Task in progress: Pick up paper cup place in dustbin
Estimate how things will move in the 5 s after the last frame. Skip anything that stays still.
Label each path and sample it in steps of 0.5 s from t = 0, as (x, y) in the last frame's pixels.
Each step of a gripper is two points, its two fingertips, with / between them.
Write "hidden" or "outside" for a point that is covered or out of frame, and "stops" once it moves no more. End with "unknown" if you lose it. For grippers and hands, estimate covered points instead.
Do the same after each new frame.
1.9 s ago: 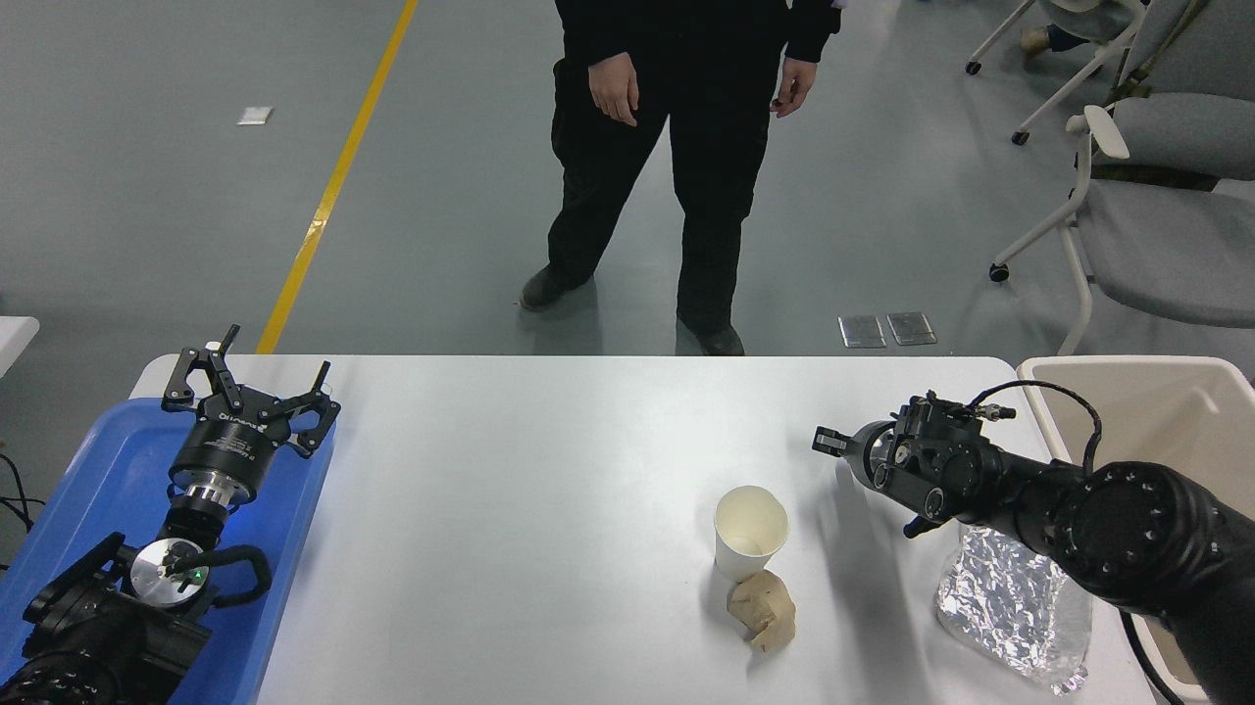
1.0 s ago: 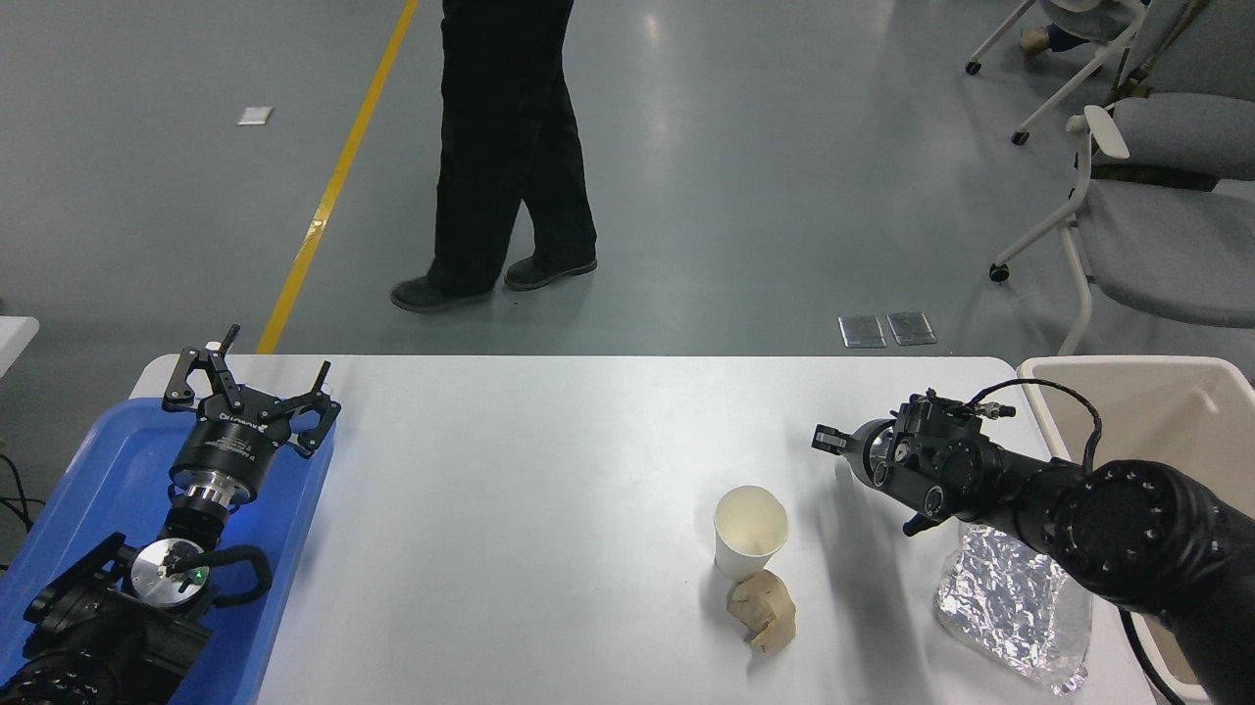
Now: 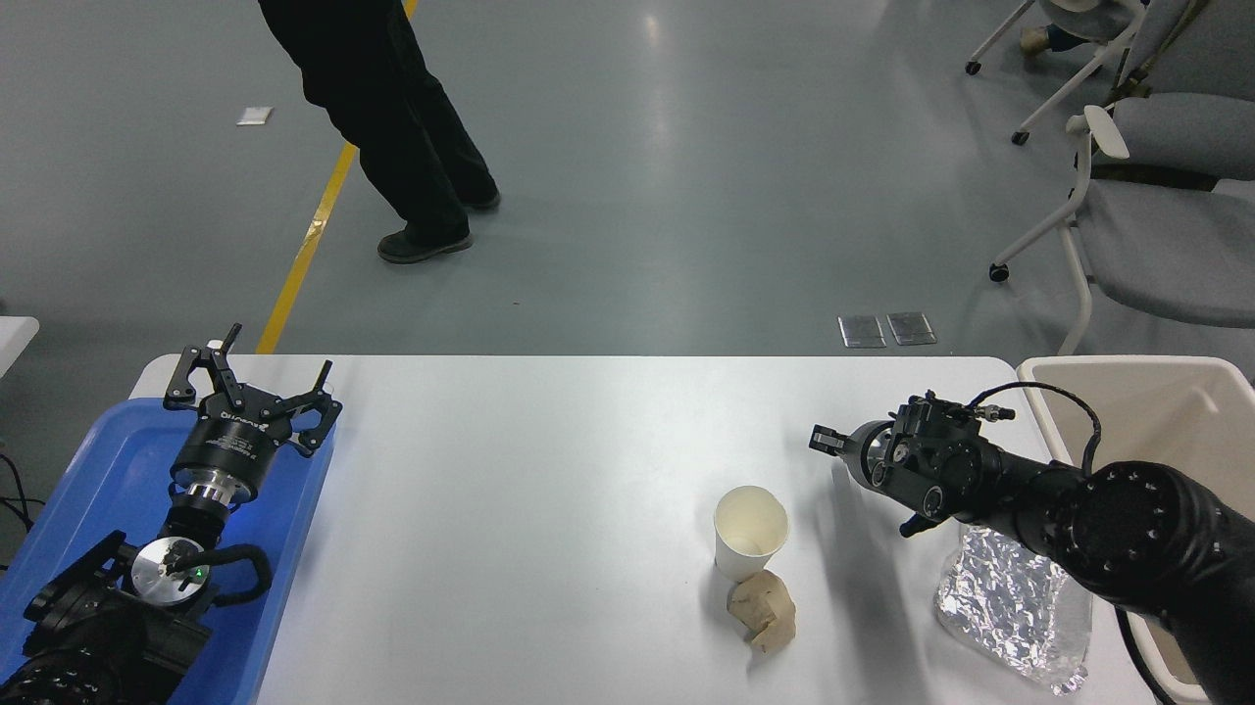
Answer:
robot's right gripper: (832, 445)/(859, 454) (746, 434)/(813, 456) (748, 387)/(822, 404) (760, 407)/(848, 408) (789, 368)/(891, 357) (803, 373)/(908, 362) (787, 478)/(880, 468) (773, 502)/(854, 489) (762, 514)/(833, 503) (770, 519)/(827, 511) (798, 530)/(798, 530)

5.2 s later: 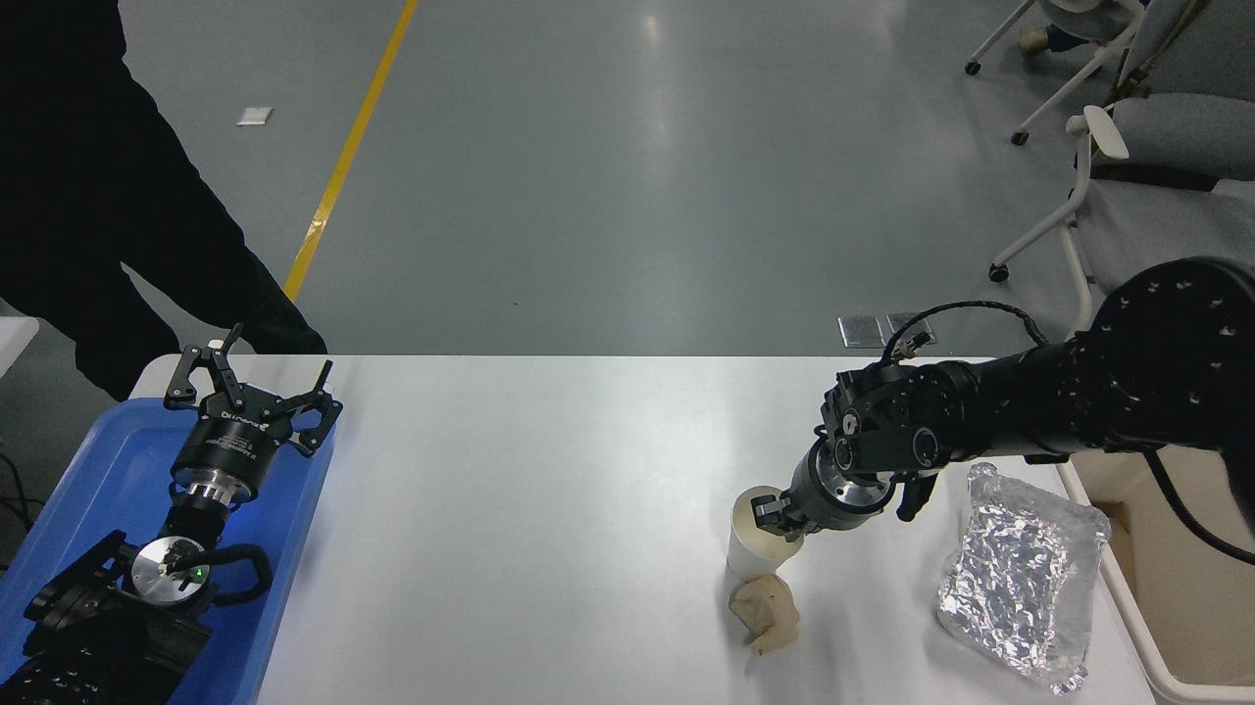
white paper cup: (761, 535) (757, 533) (784, 469) (805, 350) (873, 329) (1094, 354) (1225, 431) (1220, 494) (1216, 513) (1142, 575) hidden
robot's right gripper: (796, 535)/(796, 535) (790, 531)/(790, 531) (833, 446)/(833, 446) (855, 341)/(855, 341) (940, 331)/(940, 331) (1158, 370)/(1158, 370) outside outside outside (1247, 489)/outside (1234, 452)/outside

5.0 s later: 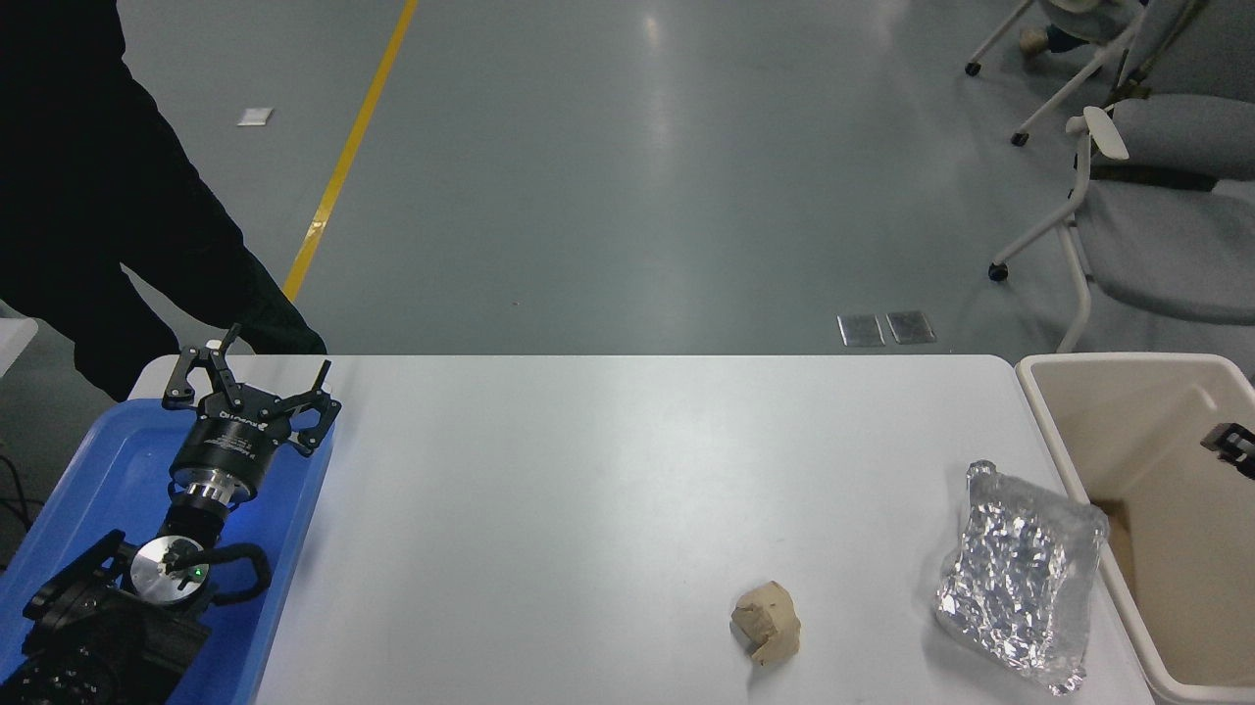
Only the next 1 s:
robot's right gripper: (1235, 455)/outside (1141, 420)/(1240, 464) (962, 389)/(1063, 406)

